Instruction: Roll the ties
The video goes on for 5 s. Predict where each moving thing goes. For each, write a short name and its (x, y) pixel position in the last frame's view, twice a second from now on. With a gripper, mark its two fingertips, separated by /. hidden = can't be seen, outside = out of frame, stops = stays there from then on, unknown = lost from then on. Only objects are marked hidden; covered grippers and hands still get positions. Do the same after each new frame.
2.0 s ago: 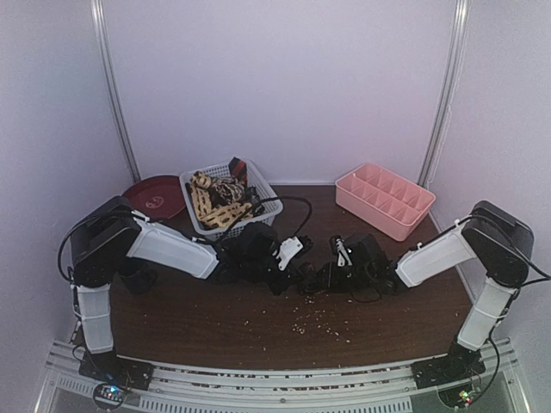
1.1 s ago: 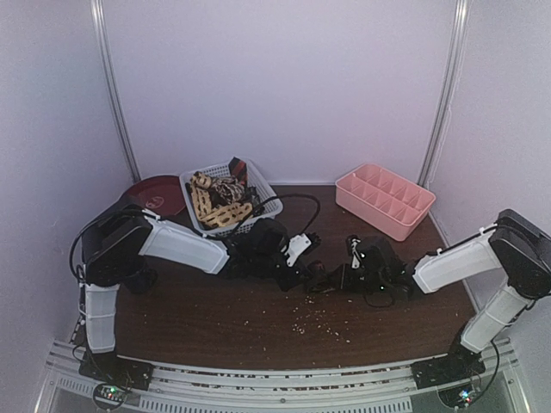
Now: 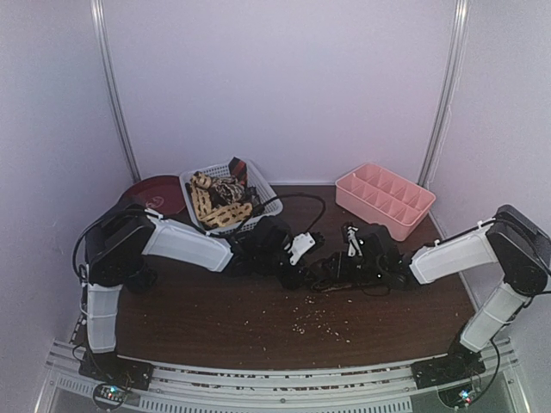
dark brown patterned tie: (333, 280) (334, 280) (336, 281) (337, 285) (341, 291) (342, 292) (344, 295) (344, 298) (340, 302) (335, 305) (329, 305)
left gripper: (313, 279)/(317, 272) (312, 282)/(325, 268) (317, 292)/(332, 275) (319, 292)/(334, 276) (315, 298)/(331, 282) (310, 292)/(318, 281) (303, 288)/(307, 282) (297, 286)/(299, 282) (293, 286)/(294, 283) (287, 293)/(288, 289) (287, 285)/(288, 282)
right gripper: (316, 271)/(319, 262) (327, 272)/(329, 264) (329, 275)/(331, 267) (331, 278)/(332, 270) (332, 283)/(334, 275) (332, 284)/(333, 277) (331, 286)/(333, 279) (329, 288)/(330, 281) (322, 292)/(323, 286) (317, 296)/(318, 290) (311, 298)/(312, 292)

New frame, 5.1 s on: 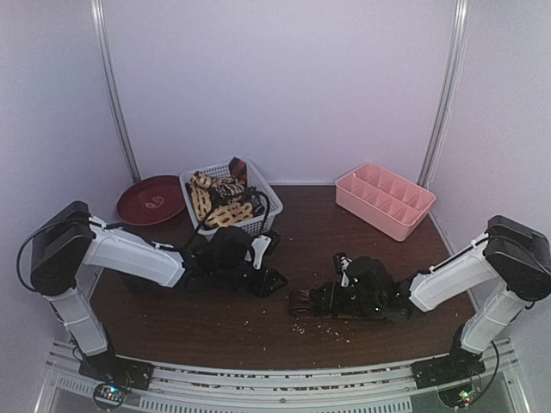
left gripper: (287, 283)/(288, 281) (298, 300)/(299, 296) (301, 303)/(302, 299) (286, 296)/(287, 292) (289, 301)/(290, 297) (294, 306)/(295, 303) (301, 304)/(302, 300) (309, 300)/(309, 296) (315, 300)/(315, 295) (320, 300)/(320, 295) (324, 299)/(324, 294)
right gripper: (309, 299)/(310, 293) (309, 300)/(310, 294) (309, 302)/(310, 296) (309, 304)/(310, 298) (310, 304)/(311, 298) (312, 304)/(313, 299) (319, 303)/(320, 298) (326, 304)/(327, 299) (328, 304)/(329, 299) (331, 303)/(332, 297) (337, 296)/(337, 290)

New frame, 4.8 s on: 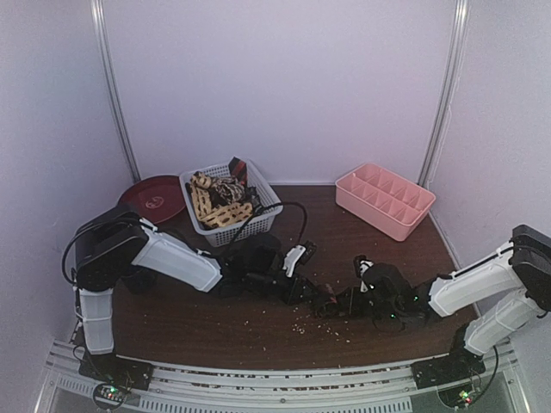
dark brown patterned tie: (337, 305) (338, 305) (338, 305) (339, 305) (339, 305) (339, 305) (339, 305) (338, 305) (334, 304) (323, 304) (309, 305)
left gripper: (324, 299)/(324, 294) (325, 299)/(325, 293) (325, 299)/(325, 293) (324, 296)/(324, 291) (322, 297)/(322, 293) (320, 299)/(320, 294) (318, 299)/(318, 295) (315, 299)/(315, 295) (295, 300)/(295, 297) (281, 302)/(281, 300) (277, 304)/(277, 301)
right gripper: (334, 302)/(335, 296) (340, 288)/(339, 282) (331, 295)/(332, 289) (334, 294)/(335, 288) (336, 296)/(337, 290) (339, 297)/(340, 292) (334, 298)/(335, 292) (325, 298)/(326, 292) (324, 298)/(324, 293) (314, 300)/(315, 295) (301, 301)/(301, 296)

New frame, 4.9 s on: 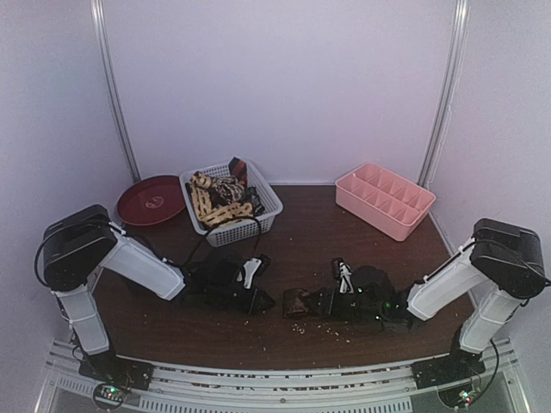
dark brown patterned tie: (310, 305) (308, 305) (310, 304) (313, 303) (318, 302) (324, 301) stops
left gripper: (275, 305)/(275, 302) (281, 301)/(282, 299) (285, 302)/(285, 299) (291, 300)/(291, 296) (301, 295)/(301, 291) (311, 291)/(311, 287) (314, 291)/(314, 288) stops
right gripper: (301, 301)/(302, 297) (299, 300)/(300, 295) (301, 298)/(302, 293) (308, 296)/(308, 292) (317, 297)/(318, 293) (326, 299)/(327, 294) (329, 300)/(330, 295) (330, 302)/(330, 296) (330, 306)/(331, 297) (338, 307)/(335, 290) (332, 303)/(326, 286)

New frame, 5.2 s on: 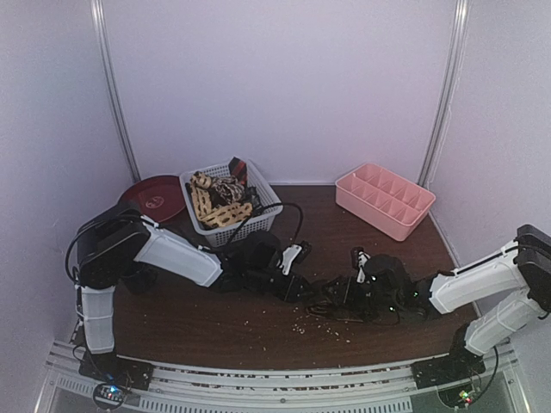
left gripper: (317, 293)/(317, 289) (312, 300)/(319, 292) (310, 305)/(329, 290) (313, 310)/(336, 293) (313, 311)/(335, 295) (316, 307)/(335, 293) (315, 308)/(334, 294) (315, 308)/(334, 294) (312, 309)/(333, 296) (311, 310)/(332, 297) (308, 310)/(327, 296)
right gripper: (328, 302)/(322, 286) (334, 304)/(331, 291) (338, 302)/(335, 290) (340, 302)/(337, 290) (341, 302)/(337, 290) (340, 303)/(337, 290) (339, 303)/(337, 291) (339, 307)/(338, 300) (347, 308)/(347, 302) (343, 301)/(343, 295) (331, 296)/(331, 288)

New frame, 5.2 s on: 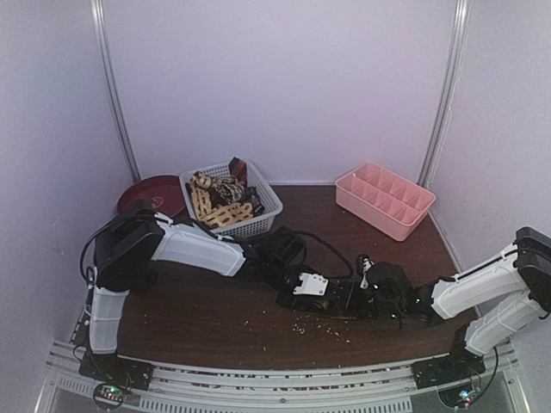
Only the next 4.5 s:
left gripper: (307, 310)/(326, 296) (306, 304)/(321, 292) (303, 299)/(315, 288) (299, 294)/(307, 287) (294, 290)/(298, 285) (294, 290)/(298, 286) (295, 292)/(298, 288) (300, 294)/(302, 290) (311, 292)/(313, 288) (321, 292)/(324, 287)
right gripper: (325, 296)/(325, 288) (325, 299)/(325, 290) (326, 300)/(326, 290) (327, 299)/(326, 287) (328, 297)/(326, 283) (327, 299)/(326, 286) (326, 301)/(326, 290) (327, 302)/(328, 293) (333, 301)/(334, 294) (339, 301)/(340, 295)

